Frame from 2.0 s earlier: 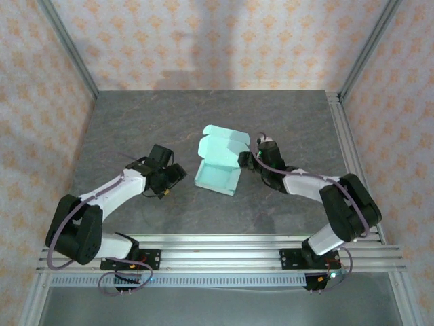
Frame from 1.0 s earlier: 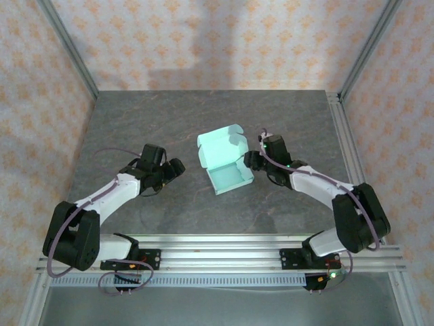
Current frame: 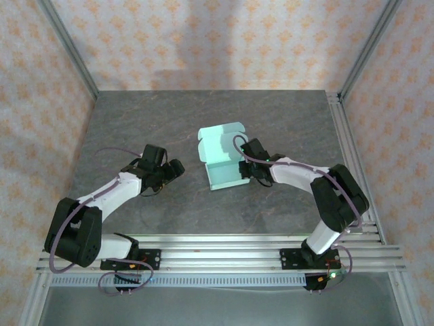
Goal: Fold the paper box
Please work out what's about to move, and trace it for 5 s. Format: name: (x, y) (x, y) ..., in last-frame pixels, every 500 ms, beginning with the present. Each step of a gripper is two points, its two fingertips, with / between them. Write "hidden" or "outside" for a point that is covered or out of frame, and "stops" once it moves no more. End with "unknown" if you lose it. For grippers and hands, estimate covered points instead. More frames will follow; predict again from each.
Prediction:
mint green paper box: (224, 156) (225, 156) (227, 156) (221, 152) (216, 150) (214, 152) (211, 154) (213, 156) (219, 159) (222, 159) (226, 157)
robot's left gripper: (164, 180)/(180, 170) (164, 181)/(180, 171) (164, 183)/(181, 172) (163, 182)/(178, 170) (185, 173)/(197, 162) (198, 168)/(210, 158) (197, 170)/(209, 159) (192, 171)/(206, 161) (183, 174)/(196, 162) (164, 175)/(180, 163) (161, 177)/(178, 165)
robot's right gripper: (245, 169)/(248, 168) (246, 166)/(248, 166) (248, 168)/(248, 168) (244, 160)/(244, 160) (229, 154)/(229, 154) (222, 154)/(222, 154) (220, 153)/(220, 153) (223, 153)/(223, 153) (239, 155)/(239, 155) (246, 167)/(246, 167) (246, 166)/(246, 166)

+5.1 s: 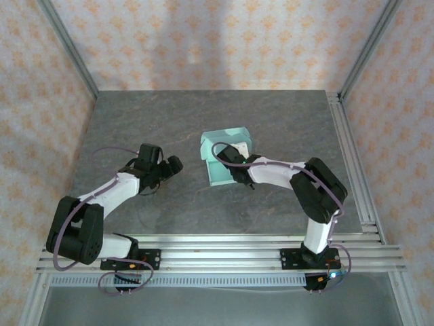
robot's left gripper: (161, 177)/(178, 166) (159, 165)/(178, 157) (162, 138)/(185, 135) (149, 137)/(174, 140) (155, 143)/(178, 146) (160, 144)/(178, 147) (183, 139)/(196, 143) (199, 129)/(209, 135) (203, 136)/(207, 138) (204, 139)/(206, 140) (208, 138)/(208, 138)
robot's right gripper: (245, 167)/(247, 166) (241, 158)/(255, 156) (252, 137)/(266, 134) (248, 135)/(258, 130) (247, 139)/(251, 137) (249, 140)/(249, 140) stops

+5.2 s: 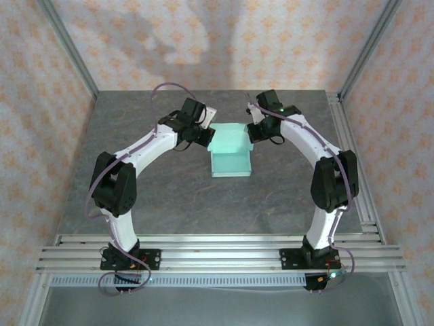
robot's left gripper: (210, 136)/(210, 136) (211, 132)/(211, 132) (213, 134)/(213, 134) (214, 138)/(214, 138) (215, 142)/(215, 142) (214, 149)/(214, 149) (211, 152)/(212, 152) (204, 151)/(215, 152) (190, 142)/(209, 142) (203, 145)/(218, 144) (204, 157)/(214, 155)
robot's right gripper: (252, 136)/(252, 136) (251, 135)/(251, 134) (252, 135)/(252, 135) (253, 140)/(253, 140) (253, 144)/(253, 144) (253, 150)/(253, 150) (248, 148)/(264, 147) (257, 136)/(275, 138) (249, 140)/(265, 147) (247, 148)/(257, 154) (247, 154)/(256, 160)

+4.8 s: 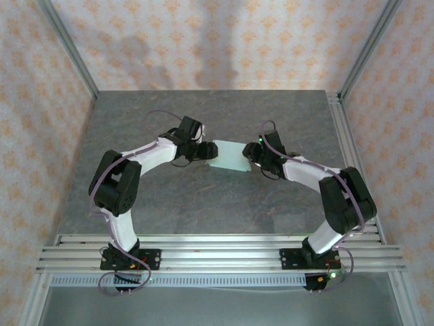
mint green paper box: (230, 156) (226, 157) (226, 157) (225, 157) (225, 155) (224, 151) (223, 150) (223, 149) (222, 148) (222, 146) (227, 138)
robot's left gripper: (203, 155)/(215, 153) (206, 159)/(213, 158) (202, 153)/(214, 151) (205, 150)/(211, 150) (206, 149)/(207, 149) (204, 148)/(205, 147) (205, 148)/(205, 148) (204, 148)/(204, 148) (203, 148)/(204, 148) (189, 145)/(204, 143) (210, 146)/(228, 164)
robot's right gripper: (247, 151)/(256, 157) (245, 155)/(253, 159) (243, 153)/(253, 159) (243, 152)/(253, 158) (244, 150)/(254, 156) (238, 144)/(249, 152) (238, 141)/(248, 149) (236, 141)/(246, 149) (235, 141)/(240, 147) (236, 140)/(240, 145) (243, 132)/(247, 137)

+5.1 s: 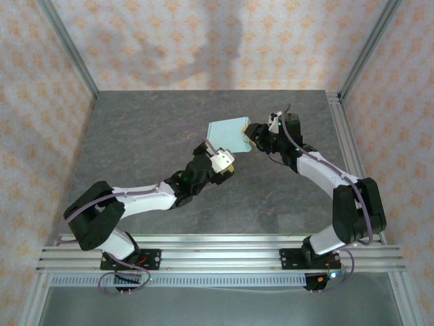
mint green paper box: (229, 137) (227, 140) (229, 144) (230, 146) (229, 148) (224, 153) (217, 165) (214, 174) (212, 183) (211, 189) (214, 193)
robot's left gripper: (212, 144)/(229, 163) (209, 137)/(222, 152) (211, 138)/(221, 151) (215, 140)/(222, 149) (216, 146)/(221, 153) (213, 153)/(218, 161) (205, 165)/(210, 175) (201, 181)/(204, 190) (200, 181)/(205, 196) (198, 171)/(207, 193) (188, 166)/(204, 185)
robot's right gripper: (244, 131)/(248, 136) (243, 135)/(246, 140) (245, 138)/(248, 144) (246, 141)/(249, 147) (245, 141)/(249, 151) (249, 137)/(260, 149) (255, 144)/(272, 145) (253, 149)/(270, 147) (251, 154)/(268, 149) (245, 164)/(258, 153) (236, 177)/(239, 170)

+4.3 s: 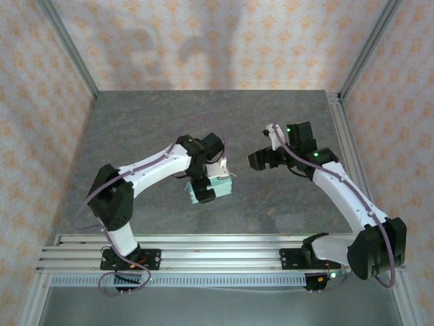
mint green paper box: (210, 188) (213, 191) (216, 194) (218, 195) (220, 182) (224, 167) (226, 166) stops
robot's left gripper: (200, 177)/(207, 198) (192, 169)/(205, 190) (187, 167)/(203, 185) (187, 167)/(203, 186) (175, 155)/(199, 166) (176, 158)/(200, 160) (189, 163)/(205, 163) (199, 162)/(207, 162) (204, 165)/(206, 165) (207, 165)/(208, 165) (208, 164)/(208, 164)
robot's right gripper: (249, 158)/(265, 151) (238, 173)/(243, 164) (234, 178)/(236, 174) (233, 174)/(233, 174) (237, 163)/(237, 163) (246, 153)/(246, 153) (249, 155)/(249, 155) stops

